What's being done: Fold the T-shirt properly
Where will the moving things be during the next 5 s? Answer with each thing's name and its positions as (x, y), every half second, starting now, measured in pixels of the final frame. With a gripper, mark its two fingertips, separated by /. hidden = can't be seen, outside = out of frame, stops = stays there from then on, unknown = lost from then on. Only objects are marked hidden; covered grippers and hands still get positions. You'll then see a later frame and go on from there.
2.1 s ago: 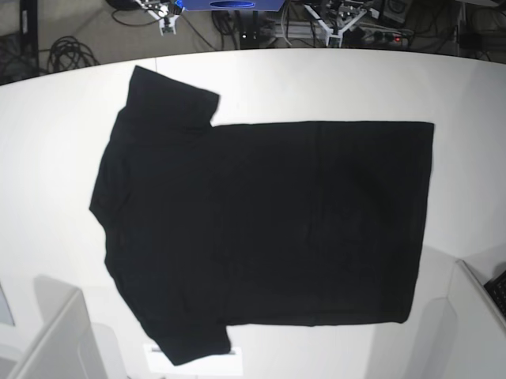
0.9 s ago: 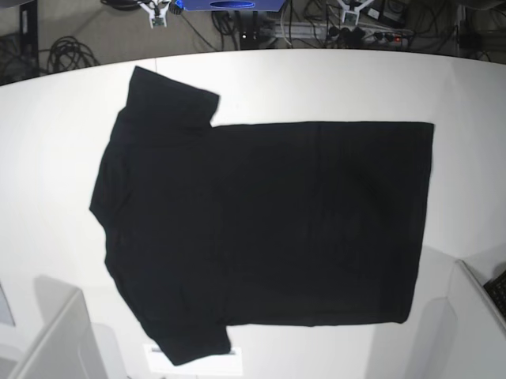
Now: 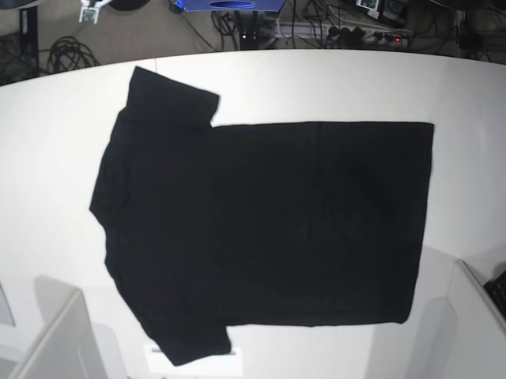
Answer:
black T-shirt: (252, 216) (252, 216) (252, 216) (252, 216) (252, 216) (252, 216) (252, 216) (252, 215) (253, 199) (253, 185) (253, 186)
robot's left gripper: (359, 6)/(359, 6) (410, 55)/(410, 55) (466, 80)/(443, 86) (450, 82)/(426, 90) (444, 105)/(421, 115) (441, 122)/(420, 134) (427, 138)/(406, 150) (416, 140)/(415, 140) (416, 109)/(416, 109) (416, 90)/(415, 90) (419, 115)/(418, 115)
robot's right gripper: (100, 9)/(100, 9) (77, 81)/(77, 81) (127, 114)/(107, 106) (129, 107)/(111, 97) (139, 103)/(134, 101) (137, 103)/(137, 103) (136, 104)/(136, 104) (136, 105)/(135, 105) (131, 83)/(130, 83) (120, 73)/(119, 72) (115, 101)/(115, 101)

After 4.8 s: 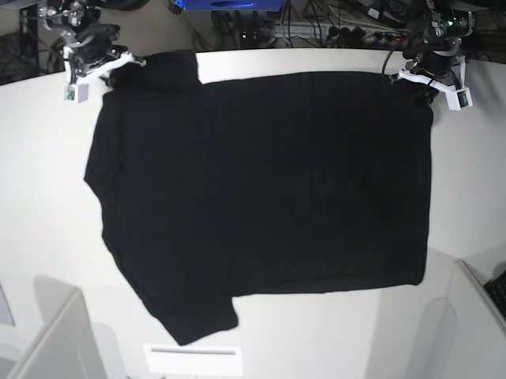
black T-shirt: (253, 185) (253, 188) (254, 197) (256, 206) (258, 215) (259, 220) stops
robot's left gripper: (418, 106)/(417, 106) (420, 126)/(419, 126) (421, 143)/(420, 143) (425, 146)/(424, 146) (426, 144)/(426, 144) (445, 153)/(444, 154) (438, 167)/(437, 167) (436, 180)/(435, 181) (438, 187)/(437, 188) (439, 192)/(438, 192) (455, 187)/(437, 205)
robot's right gripper: (116, 91)/(116, 91) (117, 116)/(116, 116) (115, 158)/(114, 158) (120, 178)/(119, 178) (135, 202)/(135, 201) (133, 216)/(132, 216) (136, 218)/(136, 217) (136, 219)/(135, 219) (154, 229)/(154, 229) (153, 228)/(152, 228) (115, 229)/(105, 222)

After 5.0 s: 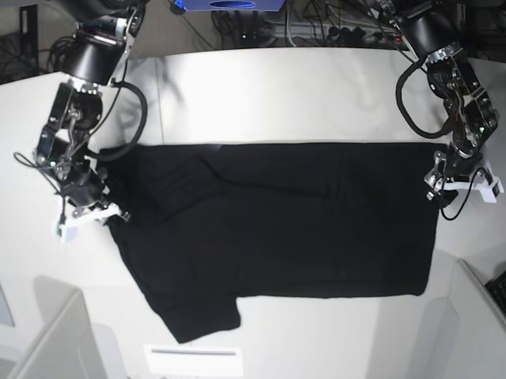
black T-shirt: (259, 224) (259, 224) (259, 224) (259, 224) (259, 224) (260, 218) (259, 195) (260, 178) (260, 162) (260, 152) (260, 152)
robot's left gripper: (455, 187)/(437, 205) (464, 132)/(449, 151) (455, 130)/(442, 149) (452, 143)/(440, 163) (443, 158)/(431, 178) (433, 161)/(433, 163) (436, 126)/(435, 127) (439, 95)/(437, 96) (439, 87)/(438, 88) (461, 78)/(435, 99) (478, 118)/(450, 140)
robot's right gripper: (115, 229)/(105, 222) (115, 168)/(102, 152) (111, 159)/(102, 142) (117, 172)/(108, 155) (117, 172)/(108, 155) (113, 159)/(113, 158) (102, 133)/(101, 132) (99, 100)/(98, 99) (99, 87)/(98, 87) (75, 97)/(66, 82) (74, 163)/(62, 150)

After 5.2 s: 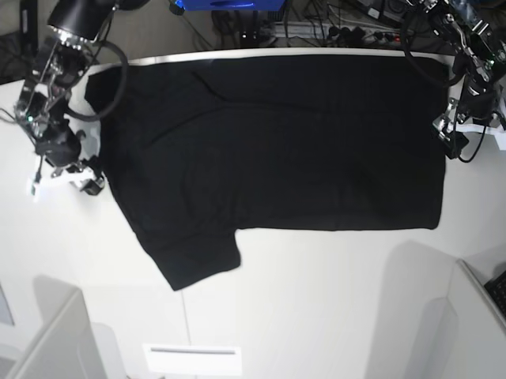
black T-shirt: (260, 152) (260, 152) (260, 152) (260, 152) (260, 152) (260, 152) (260, 151) (260, 151) (260, 149) (259, 141) (259, 131)
robot's left gripper: (475, 136)/(449, 157) (464, 150)/(464, 150) (470, 147)/(469, 148) (476, 156)/(467, 165) (469, 200)/(446, 216) (447, 224)/(421, 236) (436, 227)/(425, 232) (427, 223)/(426, 223) (445, 219)/(443, 219) (443, 196)/(442, 196) (444, 179)/(443, 179)
robot's right gripper: (92, 194)/(80, 182) (128, 248)/(110, 236) (151, 255)/(131, 249) (153, 252)/(145, 250) (150, 250)/(150, 250) (151, 250)/(151, 249) (151, 249)/(150, 249) (149, 245)/(148, 245) (139, 243)/(139, 243) (125, 229)/(124, 229) (115, 210)/(115, 210)

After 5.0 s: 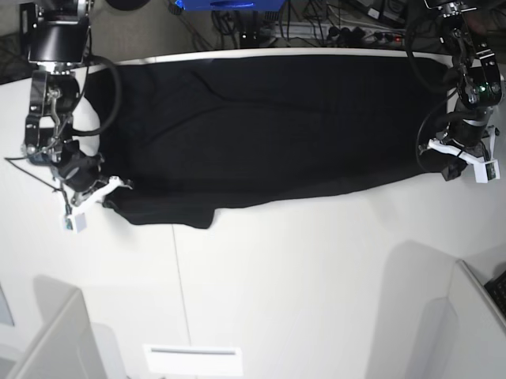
black T-shirt: (259, 132) (261, 122) (262, 118) (264, 114) (266, 110) (266, 109) (266, 109) (266, 110) (263, 144) stops
robot's left gripper: (445, 180)/(444, 180) (441, 170)/(440, 170) (439, 162)/(438, 162) (439, 151)/(437, 151) (446, 135)/(445, 135) (445, 122)/(443, 123) (461, 123)/(430, 128) (438, 124)/(438, 124) (440, 160)/(440, 160) (436, 178)/(436, 178) (460, 122)/(438, 138)
robot's right gripper: (116, 212)/(115, 212) (107, 192)/(107, 192) (111, 175)/(110, 175) (98, 159)/(97, 159) (106, 128)/(106, 128) (108, 122)/(107, 122) (91, 133)/(81, 129) (119, 127)/(119, 127) (111, 178)/(111, 178) (121, 186)/(121, 186) (133, 179)/(132, 179)

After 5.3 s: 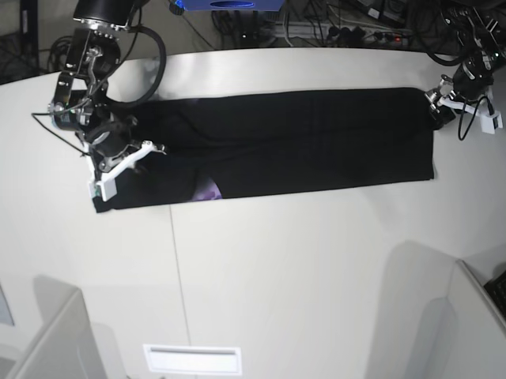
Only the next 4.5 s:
black T-shirt: (263, 146) (263, 146) (268, 147) (269, 148) (254, 148) (240, 148) (232, 148) stops
robot's left gripper: (453, 118)/(430, 130) (440, 128)/(421, 138) (432, 137)/(430, 138) (438, 154)/(436, 154) (374, 151)/(372, 151) (313, 151)/(311, 151) (291, 156)/(289, 155) (279, 156)/(277, 156) (273, 158)/(271, 158) (276, 159)/(269, 158)
robot's right gripper: (146, 175)/(146, 175) (146, 168)/(146, 168) (146, 163)/(146, 163) (151, 157)/(150, 157) (152, 158)/(152, 158) (152, 156)/(152, 156) (153, 154)/(152, 154) (152, 156)/(152, 156) (152, 158)/(152, 158) (152, 160)/(151, 160)

